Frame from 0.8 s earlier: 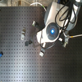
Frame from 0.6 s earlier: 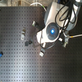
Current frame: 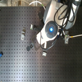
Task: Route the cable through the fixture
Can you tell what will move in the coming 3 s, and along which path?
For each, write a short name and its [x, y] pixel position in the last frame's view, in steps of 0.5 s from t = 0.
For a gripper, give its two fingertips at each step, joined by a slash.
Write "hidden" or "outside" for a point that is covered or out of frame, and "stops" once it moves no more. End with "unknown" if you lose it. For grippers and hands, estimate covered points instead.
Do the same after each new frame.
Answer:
robot's right gripper: [47, 34]/[48, 33] [47, 33]/[47, 32] [47, 33]/[47, 32] [47, 33]/[47, 32] [47, 34]/[47, 33] [47, 33]/[48, 33] [47, 32]/[47, 31]

